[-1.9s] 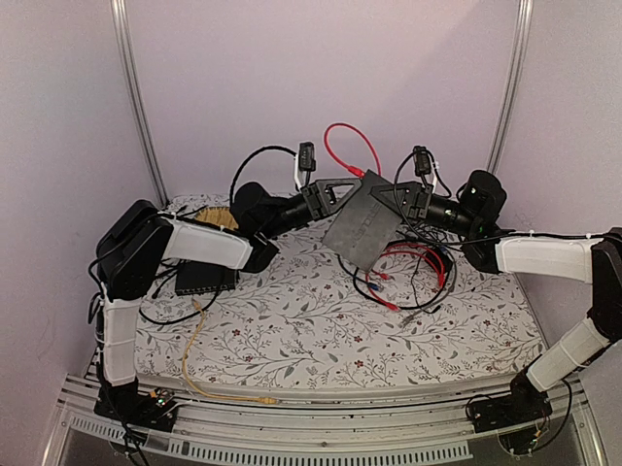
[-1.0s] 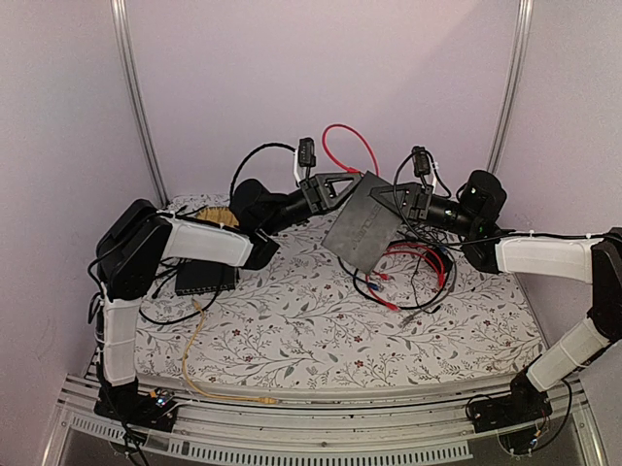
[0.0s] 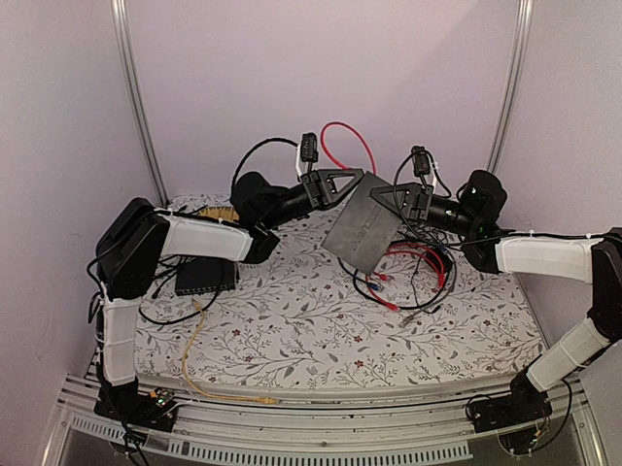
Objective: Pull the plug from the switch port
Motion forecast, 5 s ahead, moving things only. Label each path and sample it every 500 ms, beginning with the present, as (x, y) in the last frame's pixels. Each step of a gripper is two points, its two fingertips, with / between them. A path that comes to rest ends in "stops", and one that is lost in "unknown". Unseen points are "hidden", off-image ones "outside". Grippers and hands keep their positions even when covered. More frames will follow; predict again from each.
short red ethernet cable: (348, 151) (350, 150) (352, 152) (347, 150) (347, 148) (346, 150) (344, 155) (342, 157) (339, 158) (323, 155) (296, 147)
robot's left gripper: (362, 175)/(362, 175) (362, 175)/(362, 174) (362, 175)/(361, 174) (361, 176)/(361, 175) (361, 175)/(361, 174) (358, 175)/(358, 175) (357, 180)/(357, 180) (356, 182)/(356, 181) (355, 184)/(355, 183) (351, 188)/(352, 188) (311, 155)/(311, 154)
robot's right gripper: (372, 193)/(371, 196) (372, 193)/(371, 196) (372, 194)/(371, 197) (371, 195)/(371, 197) (371, 194)/(371, 196) (372, 194)/(372, 196) (372, 198)/(372, 201) (372, 200)/(371, 202) (371, 201)/(371, 204) (370, 206)/(369, 209) (378, 196)/(378, 199)

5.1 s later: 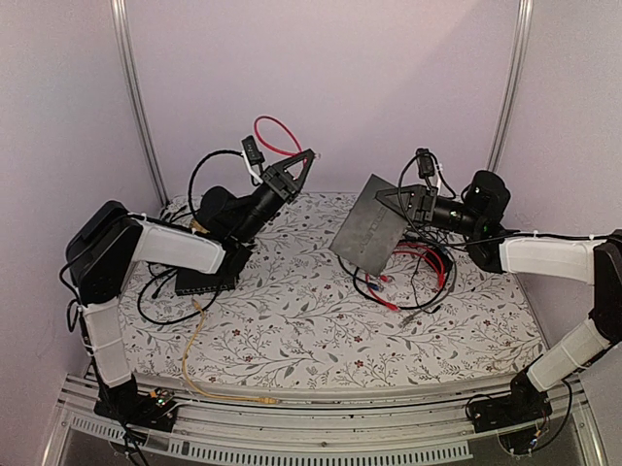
black network switch: (371, 225) (397, 216) (419, 216) (420, 222) (418, 221) (416, 219) (415, 208) (416, 194) (412, 186) (406, 191) (388, 211)
short red ethernet cable: (282, 142) (335, 148) (395, 198) (397, 239) (398, 262) (394, 267) (393, 267) (391, 266) (386, 265) (380, 266) (378, 266)
robot's left gripper: (311, 155)/(311, 154) (346, 161)/(345, 161) (401, 215)/(400, 214) (408, 239)/(405, 227) (400, 271)/(400, 246) (398, 253)/(408, 231) (372, 272)/(397, 260) (366, 266)/(392, 258) (346, 282)/(373, 278) (345, 268)/(370, 264) (301, 237)/(326, 228)
robot's right gripper: (378, 195)/(378, 198) (405, 186)/(404, 188) (431, 185)/(430, 187) (431, 192)/(430, 194) (430, 191)/(430, 193) (427, 189)/(427, 192) (432, 182)/(433, 185) (436, 163)/(437, 167) (426, 157)/(428, 161) (419, 164)/(421, 170) (401, 187)/(403, 194)

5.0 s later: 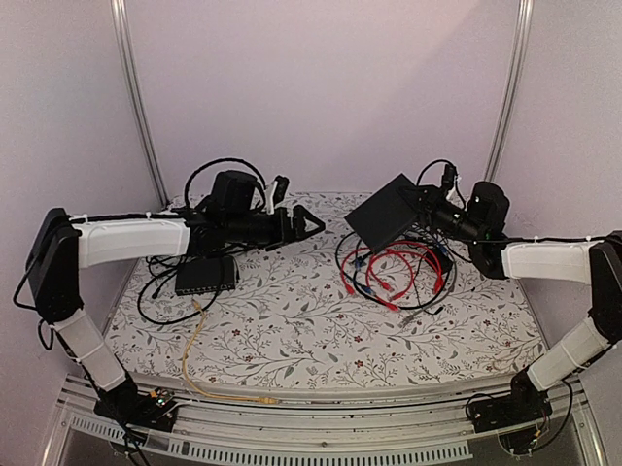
black network switch: (386, 214) (367, 232) (358, 235) (358, 237) (358, 240) (354, 245) (343, 252) (331, 260) (320, 284) (309, 285) (311, 285)
robot's left gripper: (299, 237)/(324, 228) (306, 247)/(318, 234) (323, 245)/(331, 234) (331, 242)/(336, 235) (333, 246)/(334, 242) (327, 245)/(327, 241) (317, 251)/(317, 247) (303, 252)/(303, 248) (295, 275)/(297, 272) (286, 277)/(289, 273) (286, 273)/(289, 268)
robot's right gripper: (399, 190)/(401, 196) (383, 209)/(383, 217) (376, 214)/(375, 222) (375, 215)/(374, 223) (372, 218)/(371, 226) (371, 219)/(369, 229) (378, 234)/(377, 247) (389, 240)/(390, 253) (394, 239)/(396, 252) stops

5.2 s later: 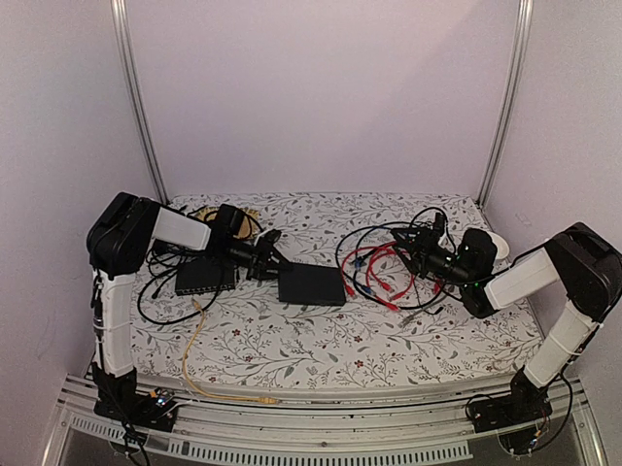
black network switch: (312, 284) (314, 287) (327, 290) (338, 293) (343, 296) (336, 294) (330, 293) (328, 292) (328, 292) (334, 293) (346, 295)
short red ethernet cable: (378, 266) (378, 266) (388, 270) (397, 273) (400, 274) (399, 274) (398, 274) (398, 274) (398, 274) (402, 274) (410, 274)
bundle of red, black and blue cables: (400, 269) (400, 269) (404, 268) (407, 268) (409, 267) (409, 267) (409, 267) (409, 267) (409, 267) (411, 267) (415, 266)
robot's left gripper: (290, 275)/(292, 270) (293, 279)/(295, 274) (304, 280)/(306, 275) (320, 283)/(322, 278) (320, 292)/(328, 280) (309, 288)/(328, 271) (289, 280)/(318, 273) (265, 288)/(294, 288) (266, 294)/(275, 294) (298, 289)/(306, 289) (289, 286)/(322, 287)
robot's right gripper: (393, 231)/(394, 245) (393, 229)/(394, 243) (394, 229)/(394, 243) (396, 228)/(395, 242) (396, 229)/(396, 243) (397, 231)/(398, 245) (397, 233)/(398, 247) (394, 240)/(396, 253) (389, 243)/(393, 255) (393, 239)/(401, 251) (403, 221)/(418, 232)

